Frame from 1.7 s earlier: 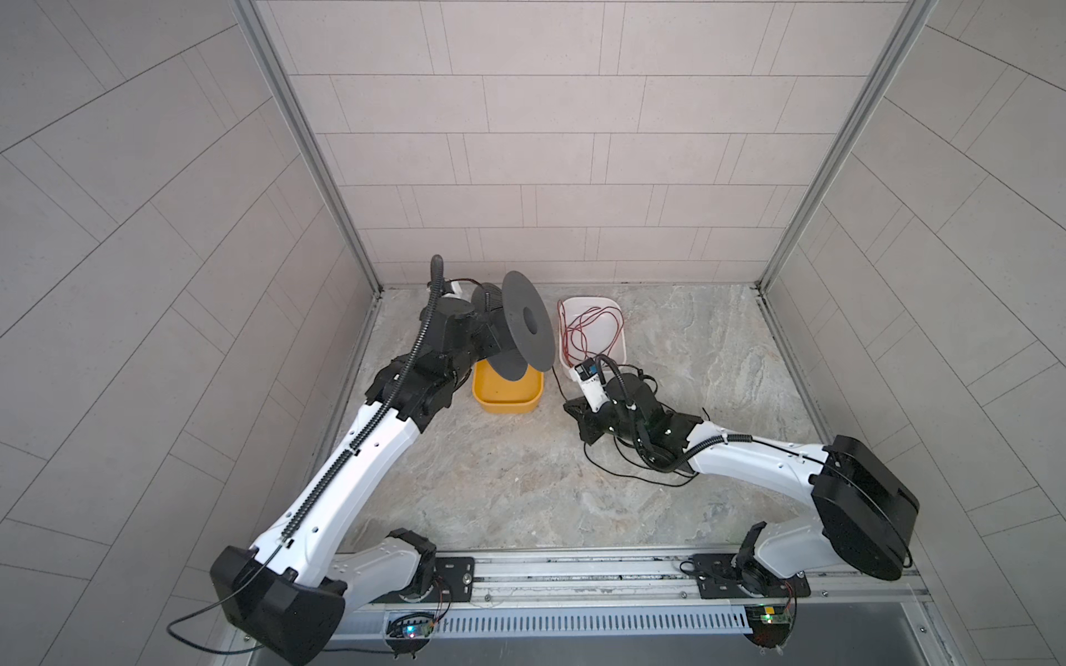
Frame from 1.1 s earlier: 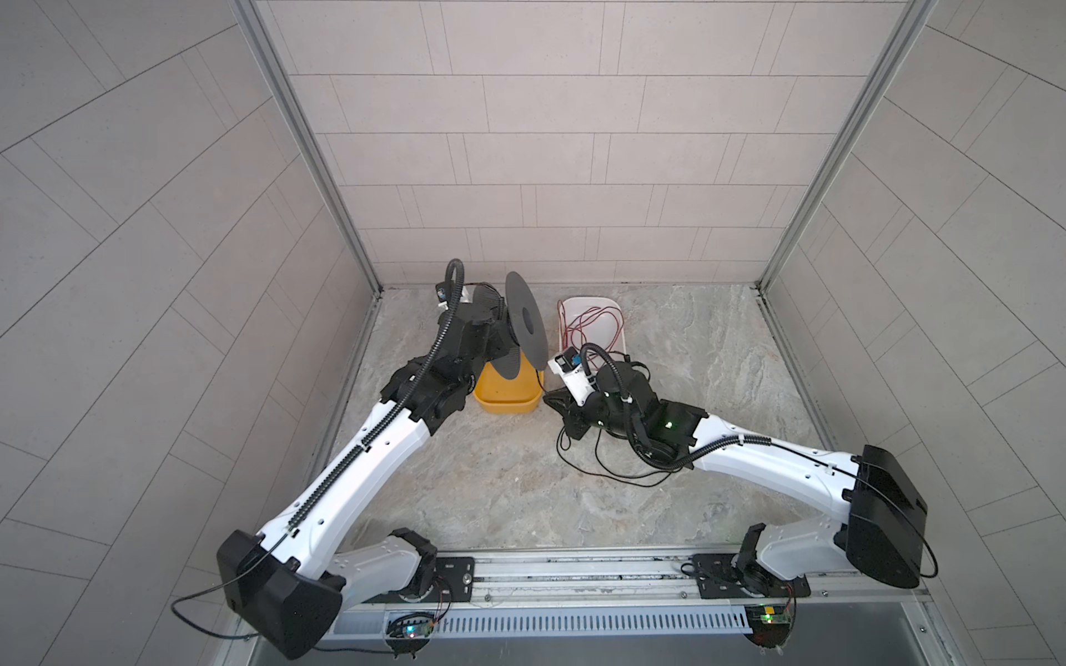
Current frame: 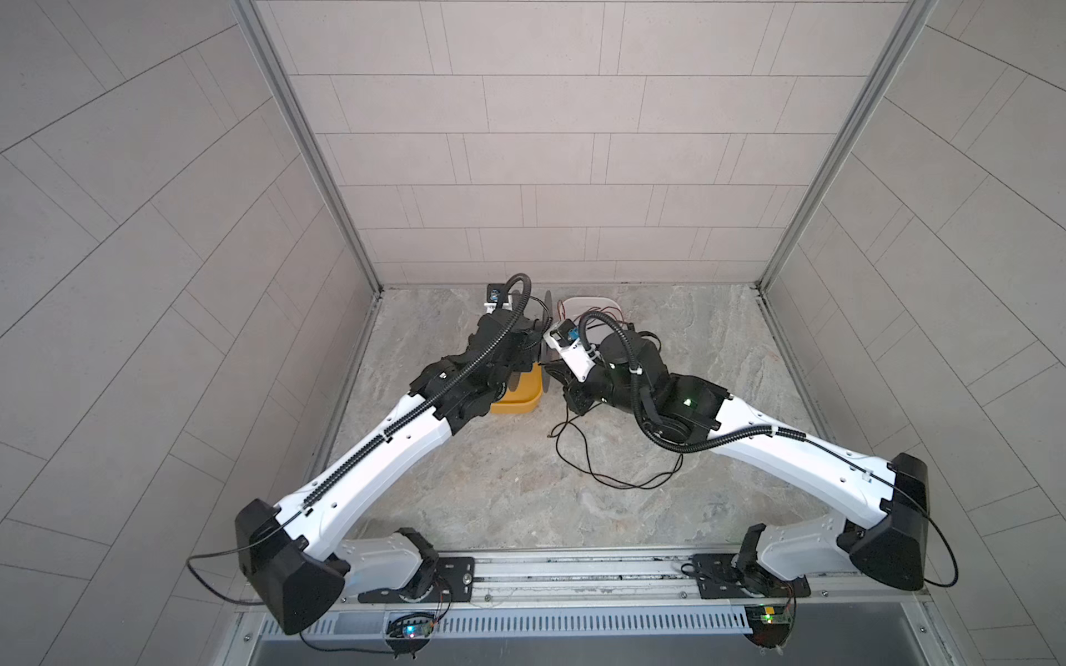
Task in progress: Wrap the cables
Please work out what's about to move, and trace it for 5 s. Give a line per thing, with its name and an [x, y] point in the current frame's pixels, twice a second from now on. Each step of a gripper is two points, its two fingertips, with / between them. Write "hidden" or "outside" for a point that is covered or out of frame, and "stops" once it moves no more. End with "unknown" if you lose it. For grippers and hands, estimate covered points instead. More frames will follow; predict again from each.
grey cable spool: [533, 336] [532, 337] [531, 338] [529, 340] [526, 342] [525, 345] [528, 358] [534, 378] [539, 380] [546, 380] [551, 376]
left gripper: [528, 330]/[528, 346] [528, 331]/[527, 347] [528, 332]/[526, 348] [525, 334]/[524, 350] [523, 335]/[521, 352] [523, 338]/[520, 355] [526, 350]/[522, 367] [531, 368]/[526, 384] [535, 370]/[530, 386] [539, 368]/[533, 385] [540, 363]/[536, 379]
right gripper: [543, 366]/[548, 361] [547, 362]/[552, 357] [550, 359]/[555, 354] [559, 369]/[563, 364] [571, 385]/[575, 380] [580, 386]/[583, 381] [589, 371]/[593, 366] [597, 343]/[601, 338] [597, 333]/[601, 329] [595, 335]/[599, 331] [593, 344]/[596, 339]

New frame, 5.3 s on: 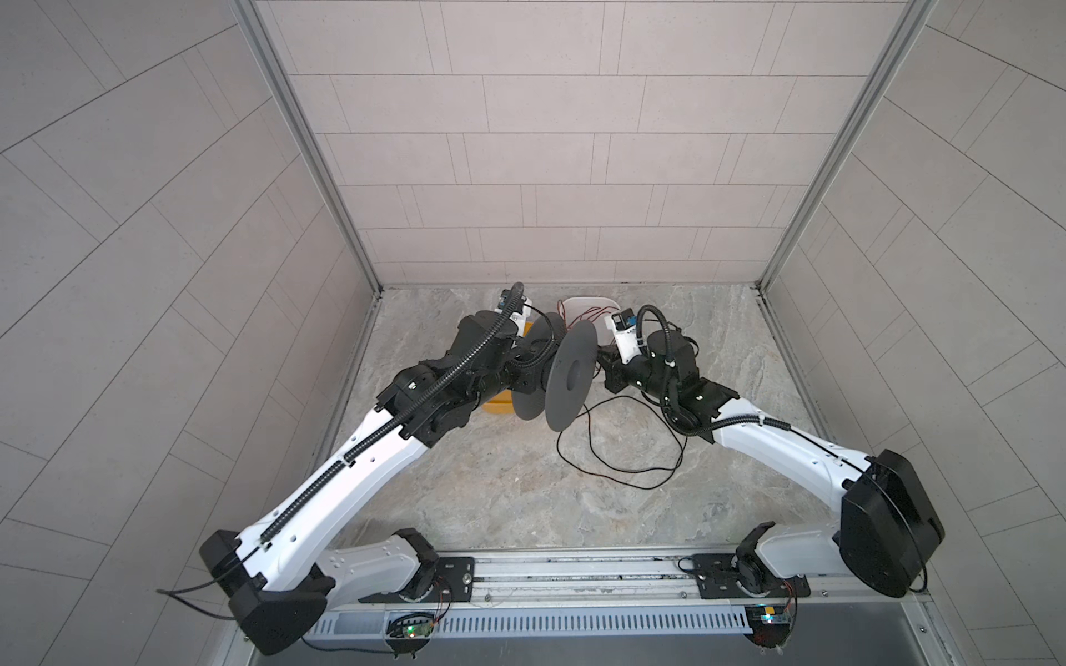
grey cable spool: [555, 371] [550, 361] [546, 351] [541, 341] [538, 333] [535, 330] [528, 328] [523, 331] [521, 334] [526, 339] [532, 345]
left gripper: [541, 358]/[538, 375] [536, 350]/[534, 367] [531, 341]/[529, 359] [526, 333]/[525, 351] [521, 326]/[520, 345] [519, 324]/[518, 343] [514, 322]/[514, 340] [514, 325]/[514, 342] [515, 328]/[515, 344] [521, 331]/[521, 348] [527, 337]/[527, 353]
right gripper: [591, 351]/[595, 346] [586, 360]/[589, 354] [580, 369]/[584, 362] [570, 386]/[575, 378] [560, 393]/[567, 385] [562, 392]/[568, 385] [561, 401]/[566, 396] [556, 416]/[561, 411] [551, 423]/[556, 418] [546, 415]/[551, 410] [543, 401]/[548, 396]

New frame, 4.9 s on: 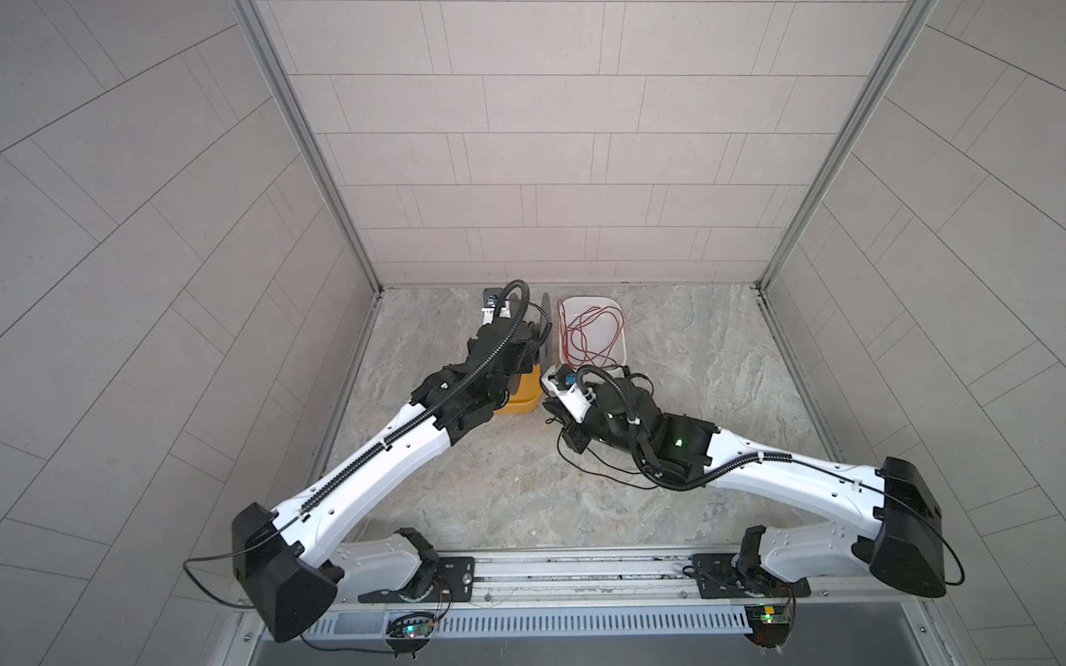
grey cable spool: [531, 343] [533, 353] [538, 365] [537, 374] [535, 378] [530, 378] [530, 381] [536, 384] [546, 376] [552, 365] [545, 353]
black cable: [605, 435] [605, 433] [606, 433] [609, 425] [610, 420] [613, 419] [616, 418] [615, 415] [614, 415] [612, 414] [605, 409]
left gripper: [526, 335]/[526, 351] [530, 345]/[528, 361] [535, 356]/[531, 373] [535, 366]/[529, 382] [533, 370]/[527, 386] [528, 370]/[521, 386] [528, 371]/[521, 388] [533, 373]/[525, 389] [539, 364]/[531, 381] [542, 352]/[535, 371] [534, 341]/[528, 359]
right gripper: [543, 405]/[548, 400] [543, 385]/[548, 380] [556, 373]/[561, 368] [569, 363]/[574, 358] [581, 360]/[586, 355] [594, 364]/[599, 359] [608, 356]/[613, 351] [609, 344]/[614, 339] [601, 347]/[606, 342] [595, 357]/[600, 352] [595, 375]/[600, 370]

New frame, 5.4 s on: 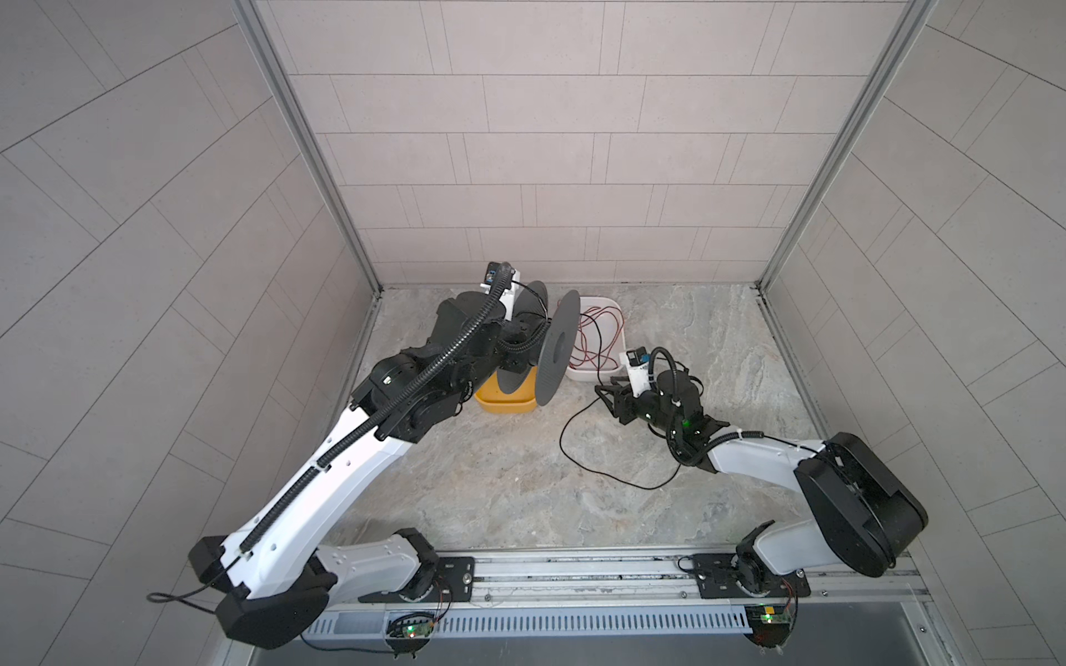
grey cable spool: [540, 343] [533, 340] [530, 336] [520, 331] [507, 323] [506, 327] [510, 335] [522, 347] [535, 360] [549, 374] [554, 376]
black cable: [600, 405] [600, 403] [600, 406] [594, 415] [589, 423] [583, 427] [581, 430] [585, 429] [589, 427] [594, 425] [595, 420]
left gripper: [528, 331]/[523, 350] [521, 328]/[516, 346] [515, 326]/[511, 345] [506, 324]/[506, 342] [495, 319]/[498, 337] [495, 323]/[498, 341] [500, 330]/[503, 347] [512, 339]/[513, 356] [527, 351]/[524, 367] [542, 362]/[536, 379] [547, 365]/[540, 381]
right gripper: [595, 390]/[600, 385] [593, 390]/[598, 385] [596, 390]/[601, 385] [580, 406]/[585, 401] [555, 420]/[560, 415] [537, 426]/[542, 421] [525, 421]/[530, 416] [531, 399]/[536, 394] [554, 372]/[559, 367] [577, 345]/[582, 340] [593, 333]/[598, 328]

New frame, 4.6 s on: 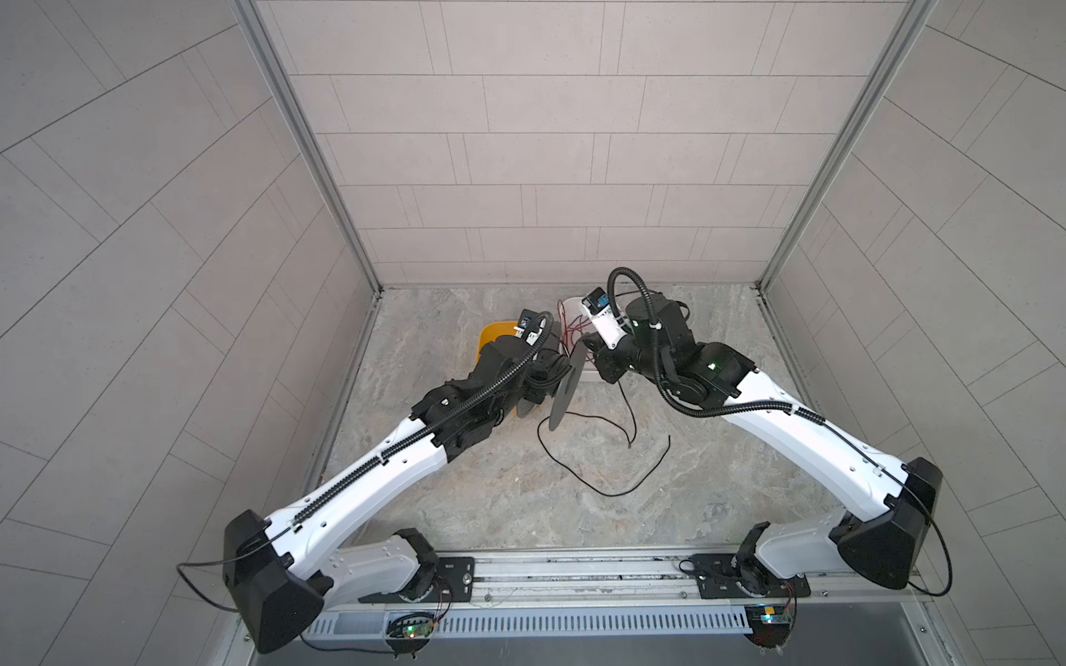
grey cable spool: [551, 376] [555, 376] [556, 380] [552, 384] [544, 381] [541, 378] [538, 378] [534, 378] [537, 365] [532, 346] [525, 338]
black cable: [595, 425] [595, 419] [593, 414] [589, 409] [583, 404] [581, 405] [578, 410] [574, 415] [572, 420] [562, 430] [549, 439]
left gripper: [545, 365]/[538, 381] [547, 365]/[540, 381] [547, 367]/[541, 384] [542, 371]/[535, 387] [532, 367]/[525, 384] [525, 362]/[519, 381] [519, 361]/[513, 380] [513, 360]/[508, 380] [512, 352]/[509, 372] [508, 340]/[509, 359] [511, 334]/[512, 352]
right gripper: [581, 340]/[586, 335] [596, 331]/[601, 326] [606, 331]/[611, 326] [608, 345]/[613, 340] [631, 366]/[635, 361] [624, 383]/[629, 378] [612, 375]/[617, 370] [599, 366]/[604, 361] [595, 374]/[600, 369] [580, 393]/[585, 388] [555, 406]/[560, 401]

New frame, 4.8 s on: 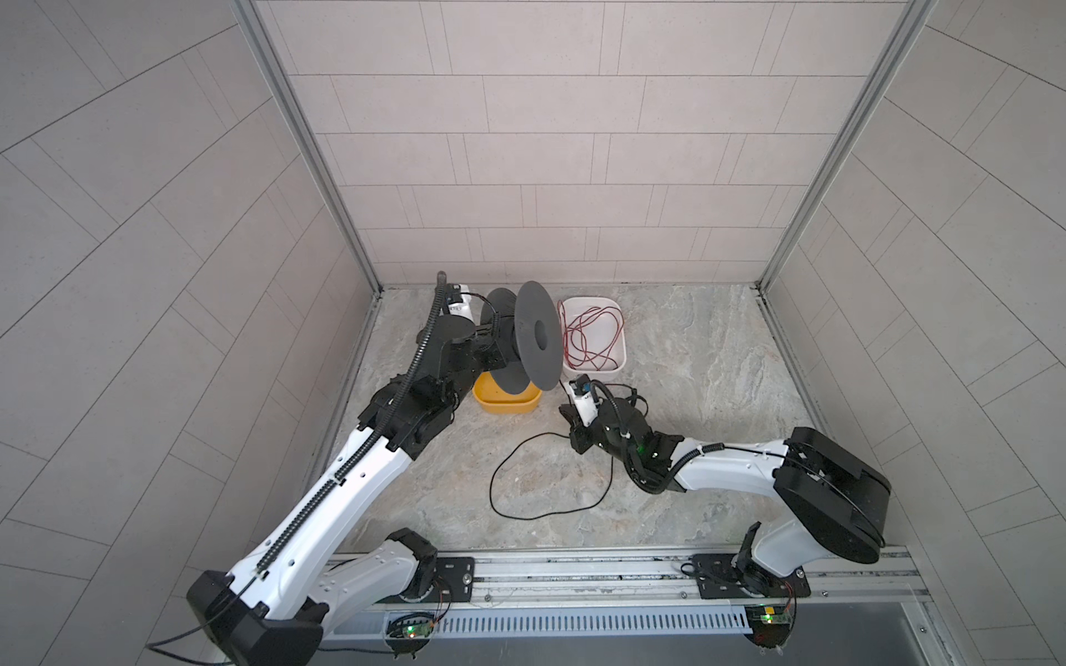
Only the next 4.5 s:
grey cable spool: [523, 336] [529, 340] [536, 343] [541, 341] [542, 345] [538, 355] [539, 359] [541, 363] [546, 372] [546, 373]
black cable: [550, 438] [548, 441] [547, 445] [550, 445] [558, 445] [565, 446] [569, 444] [573, 442] [581, 435] [586, 430]
left gripper: [506, 333]/[508, 351] [517, 334]/[518, 352] [527, 336]/[527, 353] [534, 333]/[533, 350] [535, 337]/[533, 354] [533, 345]/[530, 362] [533, 349]/[530, 366] [534, 353]/[531, 370] [540, 362]/[536, 378] [541, 363]/[536, 380]
right gripper: [560, 408]/[565, 403] [549, 403]/[554, 398] [539, 398]/[544, 393] [541, 393]/[545, 388] [554, 393]/[559, 388] [564, 396]/[569, 391] [567, 382]/[572, 377] [570, 366]/[575, 361] [571, 349]/[576, 344] [576, 336]/[581, 331]

